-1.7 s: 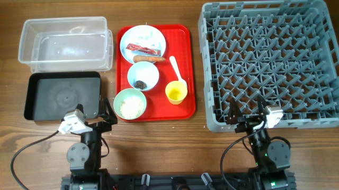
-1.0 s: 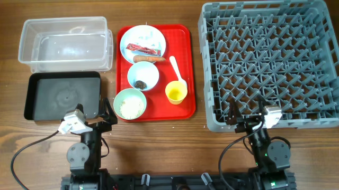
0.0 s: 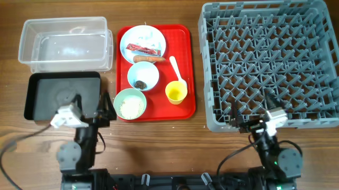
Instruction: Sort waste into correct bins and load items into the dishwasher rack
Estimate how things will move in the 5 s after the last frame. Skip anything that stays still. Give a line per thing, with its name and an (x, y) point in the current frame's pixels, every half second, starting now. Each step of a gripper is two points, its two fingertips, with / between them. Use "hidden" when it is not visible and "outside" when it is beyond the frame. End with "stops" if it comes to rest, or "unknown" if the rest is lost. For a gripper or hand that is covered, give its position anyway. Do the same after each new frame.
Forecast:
crumpled white napkin: (146, 39) (146, 39) (147, 40) hidden hidden hidden (75, 57) stops
red wrapper: (143, 50) (143, 50) (143, 50) (143, 50) (143, 50) (143, 50) (143, 50) (143, 50) (143, 51) (143, 53) (118, 26)
robot's left gripper: (80, 95)/(105, 91) (88, 12)/(115, 2) (133, 35)/(154, 25) (142, 49)/(152, 43) (139, 29)/(139, 29) (78, 27)/(84, 22) (83, 33)/(102, 18) (131, 50)/(150, 39) (129, 55)/(147, 41) (137, 50)/(139, 49) (123, 27)/(123, 27)
robot's right gripper: (233, 97)/(264, 89) (226, 60)/(256, 53) (206, 66)/(229, 58) (205, 68)/(228, 61) stops

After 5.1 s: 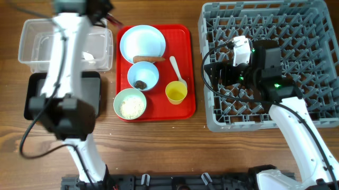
red wrapper: (111, 19) (57, 45) stops
carrot: (149, 59) (149, 59) (149, 59) (149, 59) (149, 59) (152, 57) (155, 55) (156, 54) (155, 53) (153, 50) hidden
robot's left gripper: (101, 12)/(101, 12) (61, 43)/(79, 25) (122, 30)/(148, 31) (134, 62)/(155, 52) (137, 59)/(157, 48) (143, 56)/(155, 50) (146, 50)/(156, 44) (142, 44)/(160, 38) (144, 41)/(162, 50) (153, 51)/(156, 54) (127, 23)/(130, 24)

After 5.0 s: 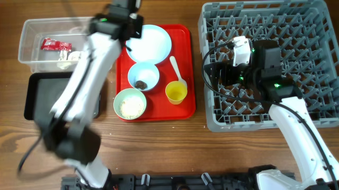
carrot: hidden (59, 87) hidden hidden hidden (70, 94) stops
green bowl: (130, 104) (130, 104) (130, 104) (130, 104) (130, 104) (121, 100) (98, 90) (76, 81) (58, 81) (53, 77) (60, 69)
white rice: (131, 108) (131, 108) (131, 108) (131, 108) (131, 108) (122, 104) (100, 93) (77, 84) (56, 89) (54, 95) (57, 97)
light blue bowl: (143, 76) (143, 76) (143, 76) (143, 76) (143, 76) (146, 76) (154, 76) (160, 76) stops
brown food scrap: (140, 84) (140, 84) (140, 84) hidden hidden hidden hidden (157, 84) stops
robot's left gripper: (127, 23)/(130, 24) (51, 84)/(52, 81) (72, 105)/(71, 93) (81, 79)/(97, 64) (142, 97)/(154, 98) (147, 100)/(148, 100) (144, 93)/(144, 93) (83, 68)/(83, 68) (57, 71)/(57, 71) (43, 68)/(43, 68) (41, 65)/(41, 65)

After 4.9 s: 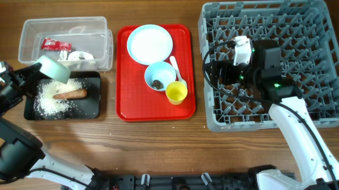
green bowl: (53, 69) (87, 68) (122, 72) (138, 93) (140, 100) stops
yellow cup: (176, 92) (176, 92) (176, 92) (176, 92) (176, 92) (176, 93) (177, 93) (178, 91) (176, 60) (176, 52) (177, 52)
robot's left gripper: (41, 64)/(41, 64) (46, 60)/(46, 60) (127, 68)/(127, 68) (150, 93)/(150, 93) (147, 89)/(161, 93) (161, 68)/(174, 72) (164, 84)/(176, 87) (171, 87)/(171, 87) (169, 63)/(169, 63) (167, 51)/(167, 51) (169, 52)/(169, 52)
robot's right gripper: (205, 66)/(228, 62) (205, 66)/(228, 62) (205, 66)/(228, 62) (205, 67)/(228, 63) (205, 67)/(228, 63) (205, 67)/(228, 63) (205, 67)/(228, 63) (205, 67)/(228, 63) (196, 61)/(215, 55) (187, 58)/(195, 40) (183, 64)/(183, 49)

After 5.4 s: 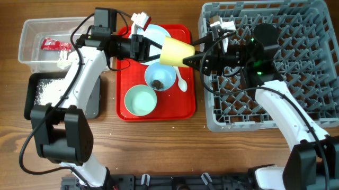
light blue bowl: (160, 76) (160, 76) (160, 76) (160, 76) (160, 76) (160, 76) (160, 76) (144, 75) (124, 73) (104, 71) (89, 75)
brown food scrap: (157, 84) (157, 84) (157, 84) (157, 84) (157, 84) (157, 84) hidden hidden hidden (105, 77) hidden
yellow cup: (177, 52) (193, 46) (220, 49) (231, 76) (242, 103) (240, 112) stops
robot's left gripper: (169, 52)/(169, 52) (170, 53)/(169, 52) (165, 55)/(168, 53) (153, 56)/(161, 54) (151, 56)/(159, 54) (153, 58)/(164, 58) (173, 72)/(185, 77) (173, 82)/(174, 82) (165, 58)/(165, 58) (118, 62)/(118, 62) (108, 67)/(108, 67)
robot's right gripper: (183, 60)/(183, 49) (201, 54)/(201, 44) (223, 52)/(232, 53) (248, 83)/(262, 90) (243, 101)/(258, 106) (237, 89)/(264, 98) (238, 62)/(263, 72) (237, 62)/(263, 72) (235, 58)/(260, 68) (234, 50)/(258, 60) (234, 50)/(258, 60)

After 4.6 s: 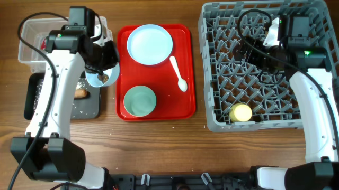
light blue bowl: (102, 72) (87, 75) (71, 78) (62, 79) (60, 79) (83, 79) (124, 77) (160, 74) (160, 74) (160, 74) (185, 41)
brown food scrap: (103, 78) hidden hidden hidden (78, 108) hidden hidden hidden hidden (78, 108) (78, 108)
robot's left gripper: (116, 63)/(116, 63) (105, 67)/(105, 67) (73, 71)/(73, 71) (55, 73)/(55, 73) (50, 72)/(50, 72) (64, 67)/(64, 67) (143, 62)/(143, 62) (162, 71)/(168, 72) (115, 49)/(128, 44) (96, 57)/(110, 50) (91, 60)/(115, 47)
robot's right gripper: (234, 50)/(258, 60) (234, 50)/(258, 60) (234, 50)/(258, 60) (233, 50)/(257, 60) (233, 50)/(257, 60) (233, 50)/(257, 59) (233, 49)/(256, 59) (231, 45)/(254, 54) (161, 54)/(185, 49) (169, 72)/(179, 73) (175, 74)/(175, 74)

